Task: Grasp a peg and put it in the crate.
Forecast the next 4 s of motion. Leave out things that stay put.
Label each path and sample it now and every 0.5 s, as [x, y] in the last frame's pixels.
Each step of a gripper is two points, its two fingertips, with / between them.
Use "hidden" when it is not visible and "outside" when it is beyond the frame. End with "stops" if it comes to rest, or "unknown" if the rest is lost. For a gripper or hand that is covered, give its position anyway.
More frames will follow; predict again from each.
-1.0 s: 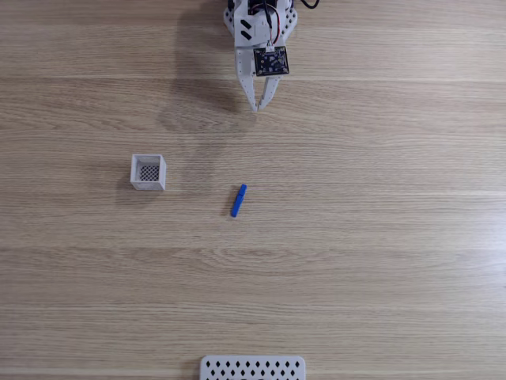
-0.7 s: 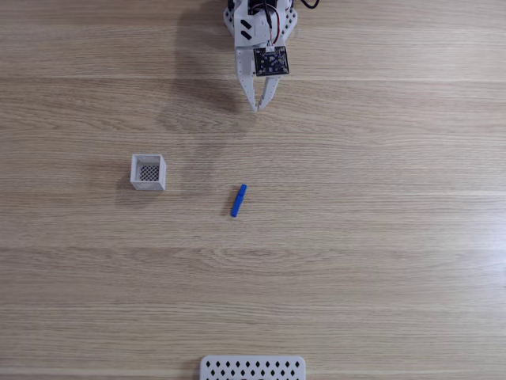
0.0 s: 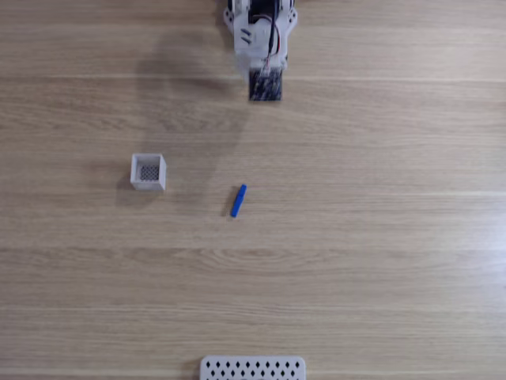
blue peg: [239, 200] [239, 200] [239, 200] [239, 200] [235, 208] [183, 216] [115, 161] [129, 161] [139, 169]
gripper: [256, 90]/[256, 90] [251, 169]/[257, 172] [236, 185]/[250, 194] [235, 192]/[250, 200] [235, 195]/[238, 196] [185, 223]/[189, 224] [115, 160]/[119, 162] [129, 157]/[132, 159] [142, 165]/[145, 167]

